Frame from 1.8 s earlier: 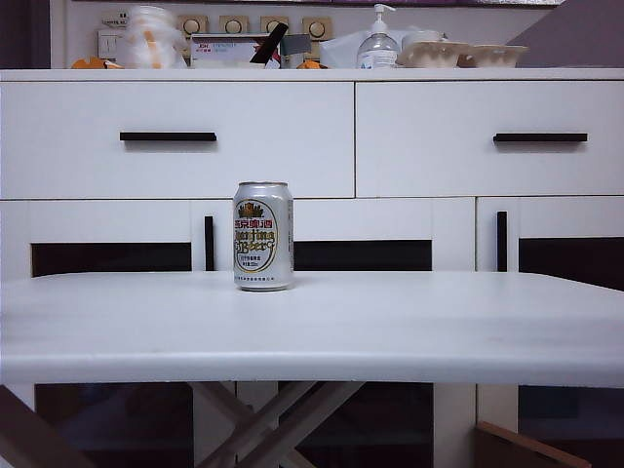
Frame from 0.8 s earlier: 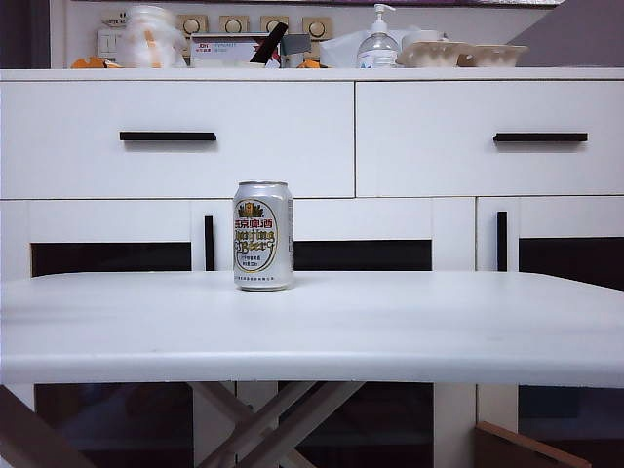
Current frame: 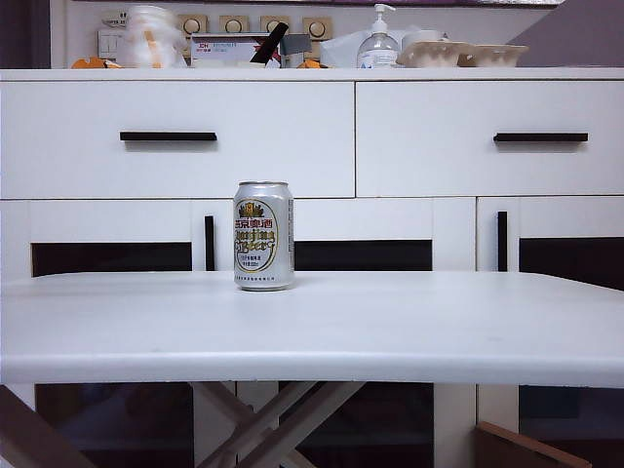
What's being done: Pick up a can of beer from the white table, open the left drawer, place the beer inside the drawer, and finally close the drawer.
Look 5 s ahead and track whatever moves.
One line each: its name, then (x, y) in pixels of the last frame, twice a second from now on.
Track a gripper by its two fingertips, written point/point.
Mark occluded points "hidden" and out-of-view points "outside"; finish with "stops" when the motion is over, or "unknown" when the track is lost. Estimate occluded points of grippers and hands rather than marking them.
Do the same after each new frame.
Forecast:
silver beer can: (263, 236) (263, 236) (263, 236) (263, 236) (263, 236) (263, 236) (263, 236) (263, 236) (265, 236) (268, 222) (277, 162)
robot's right gripper: outside outside (345, 23)/(400, 62) (308, 76)/(361, 103) (253, 125)/(302, 147) (218, 172)/(268, 187) (218, 234)/(269, 243) (213, 241)/(265, 246) (219, 236)/(257, 239) (220, 229)/(258, 233) (228, 157)/(267, 169)

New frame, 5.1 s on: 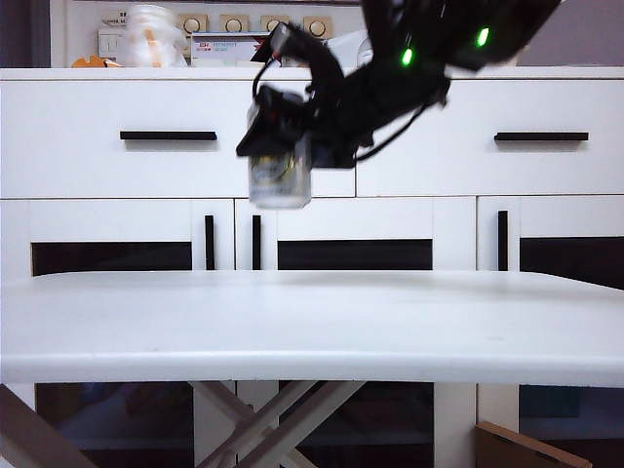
silver beer can: (279, 152) (302, 105) (341, 98) (385, 102) (388, 102) (387, 97) (385, 89) (384, 83) stops
robot's left gripper: outside outside outside outside outside outside (133, 5)/(134, 3) (136, 56)/(136, 54) (143, 144)/(140, 97) (152, 138)/(148, 87) (162, 152)/(159, 104)
robot's right gripper: (230, 150)/(269, 162) (250, 106)/(289, 122) (335, 110)/(377, 121) (335, 106)/(377, 118) (335, 105)/(377, 118) (335, 103)/(377, 116) (334, 93)/(375, 106) (332, 84)/(373, 97) stops

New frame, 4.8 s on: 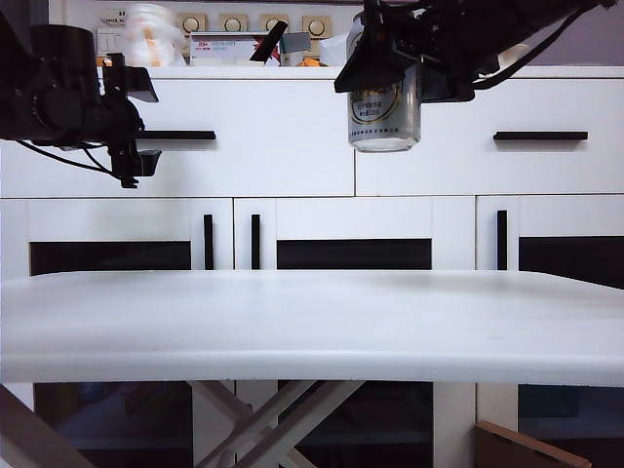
silver beer can: (384, 83) (384, 83) (384, 82) (384, 81) (384, 81) (385, 82) (389, 84) (391, 84) (391, 84) (389, 72) (418, 32)
white drawer with black handle: (176, 139) (176, 139) (179, 139) (182, 139) (183, 139) (181, 138) (172, 135) (172, 130) (171, 122) (167, 110) (162, 99)
robot's left gripper: (157, 152)/(155, 103) (163, 158)/(161, 111) (176, 161)/(174, 115) (180, 139)/(180, 134) (182, 138)/(182, 133) (187, 138)/(187, 133) (165, 137)/(165, 131) (160, 130)/(160, 125) (146, 125)/(145, 119) (116, 113)/(116, 106) (88, 100)/(88, 93)
robot's right gripper: (331, 84)/(373, 97) (331, 83)/(373, 97) (331, 83)/(373, 96) (331, 82)/(373, 96) (331, 82)/(373, 96) (331, 82)/(373, 96) (337, 86)/(380, 97) (338, 86)/(380, 97) (336, 85)/(379, 97) (338, 85)/(380, 97) (359, 27)/(402, 46)

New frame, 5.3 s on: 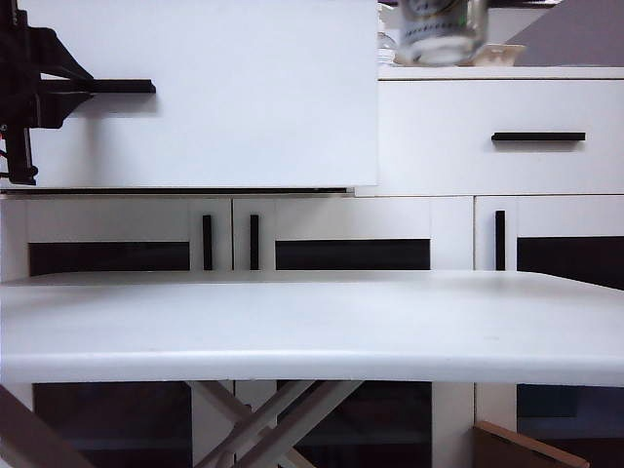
white drawer with black handle: (159, 94) (158, 84) (157, 81) (156, 78) (153, 72) stops
robot's left gripper: (81, 94)/(81, 86) (62, 79)/(61, 70) (54, 94)/(49, 14) (62, 76)/outside (33, 98)/outside outside outside outside outside outside outside
robot's right gripper: outside/(426, 7) outside outside outside outside outside outside outside outside outside outside

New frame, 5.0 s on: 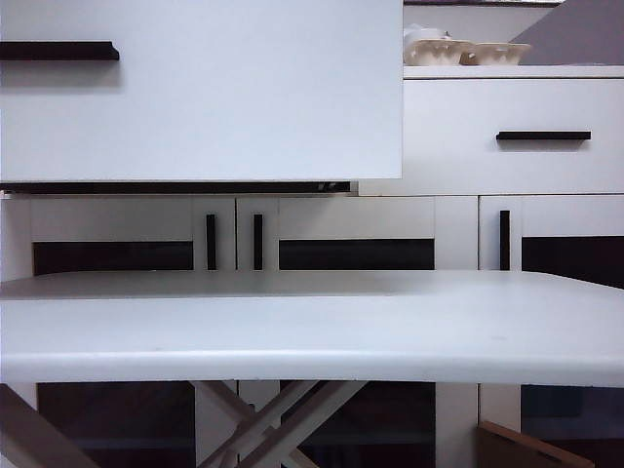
robot's right gripper: outside outside (222, 35)/(259, 39) (215, 49)/(265, 54) (219, 11)/(271, 21) outside (288, 28)/(291, 28) (265, 30)/(267, 31) outside outside outside

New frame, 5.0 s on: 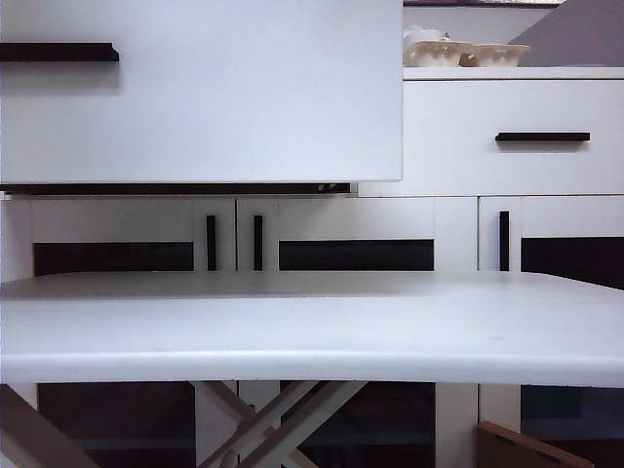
white drawer with black handle: (152, 69) (152, 69) (152, 69) (152, 69) (153, 70) (156, 77) (159, 87) (160, 93) (164, 100) (167, 107) (168, 112)
robot's left gripper: outside outside outside outside outside outside (78, 25)/(80, 25) (95, 43)/(97, 43) (92, 50)/(94, 50) (85, 65)/(87, 65) (103, 92)/(105, 92)
robot's right gripper: outside outside outside outside outside outside (318, 15)/(322, 16) (328, 25)/(332, 26) (321, 15)/(324, 16) stops

